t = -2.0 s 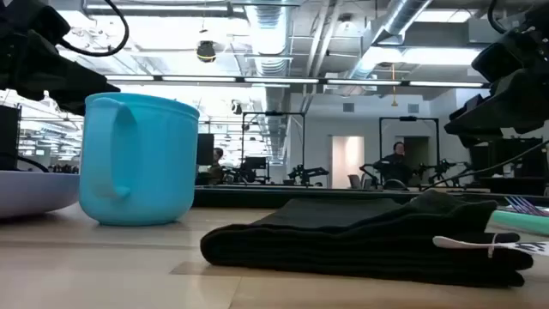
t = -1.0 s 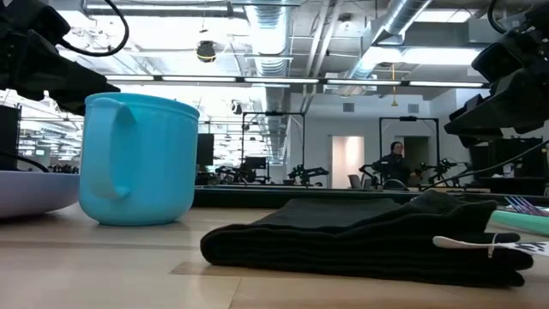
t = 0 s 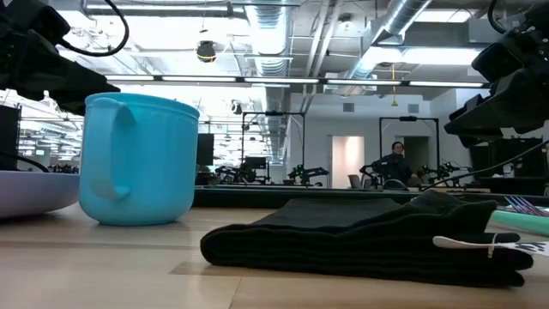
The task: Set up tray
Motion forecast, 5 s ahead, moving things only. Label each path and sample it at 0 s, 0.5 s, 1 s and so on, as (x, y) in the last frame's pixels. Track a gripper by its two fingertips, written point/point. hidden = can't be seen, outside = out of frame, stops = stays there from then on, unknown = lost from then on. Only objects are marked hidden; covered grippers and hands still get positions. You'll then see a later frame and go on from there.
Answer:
robot's left gripper: (118, 92)/(106, 85) (118, 92)/(106, 85) (118, 92)/(105, 84) (119, 92)/(106, 85) outside outside (150, 31)/(132, 12) (173, 76)/(163, 66) (186, 47)/(166, 29) (184, 22)/(151, 19) (185, 59)/(159, 57)

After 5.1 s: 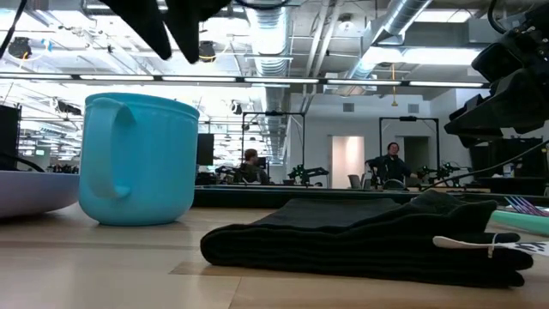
light blue mug: (139, 159) (139, 159) (139, 159) (139, 159) (139, 159) (116, 137) (169, 58) (256, 21) (237, 87) (226, 123) (233, 140)
robot's left gripper: (194, 63)/(171, 61) (201, 113)/(177, 110) (192, 137)/(165, 134) (180, 175)/(151, 174) (177, 174)/(157, 174) (171, 159)/(170, 159) (216, 78)/(216, 78) (267, 35)/(266, 34) (223, 103)/(223, 103) (212, 130)/(212, 130) (225, 145)/(225, 145)

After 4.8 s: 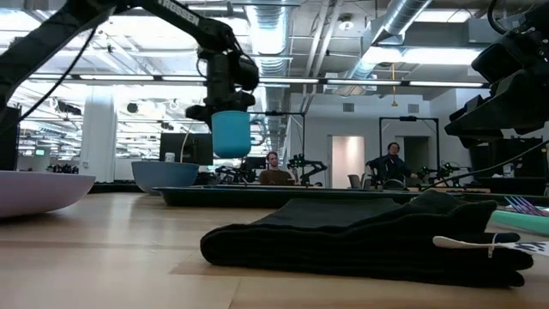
light blue mug: (233, 135) (233, 148) (232, 156) (230, 156) (225, 159) (218, 167) (221, 170) (220, 170) (218, 170) (216, 172) (215, 174)
robot's left gripper: (220, 142)/(220, 142) (225, 153)/(225, 153) (227, 157)/(227, 157) (244, 158)/(244, 158) (242, 161)/(242, 161) (237, 169)/(237, 169) (239, 172)/(238, 172) (241, 172)/(241, 172) (237, 172)/(237, 172) (240, 172)/(239, 172) (233, 178)/(233, 178)

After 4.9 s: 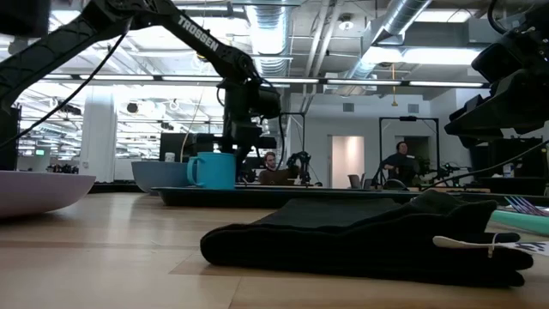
robot's left gripper: (233, 179)/(233, 179) (237, 178)/(236, 178) (241, 177)/(237, 178) (238, 172)/(234, 172) (234, 171)/(229, 171) (242, 153)/(238, 153) (249, 112)/(246, 113) (261, 65)/(262, 62) outside (44, 14)/(35, 10) outside

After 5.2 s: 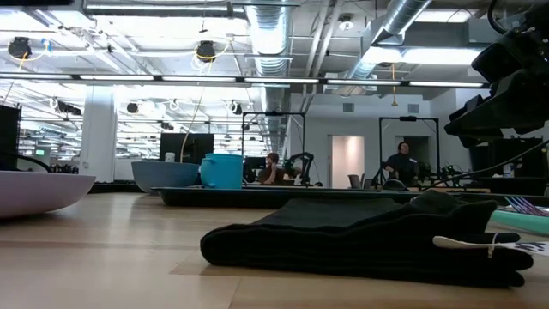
lavender plate: (17, 193) (17, 193) (17, 193) (17, 193) (17, 193) (17, 193) (21, 193) (23, 178) (60, 76) (214, 50) (322, 97)
robot's left gripper: outside outside outside outside outside outside outside outside outside (125, 43)/(125, 43) (257, 94)/(257, 94)

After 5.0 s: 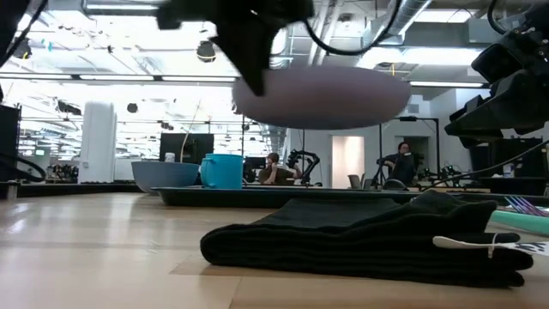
lavender plate: (322, 97) (287, 121) (246, 25) (268, 94) (274, 136) (274, 146) (269, 150) (271, 173) (270, 181) (270, 185) (271, 186)
robot's left gripper: (257, 94)/(257, 94) (241, 111)/(241, 111) (205, 1)/(205, 1) (219, 106)/(219, 106) (234, 146)/(234, 146) (235, 151)/(234, 151) (228, 157)/(228, 157) (230, 187)/(230, 187) (230, 189)/(229, 189) (229, 188)/(228, 189) (233, 184)/(225, 189)

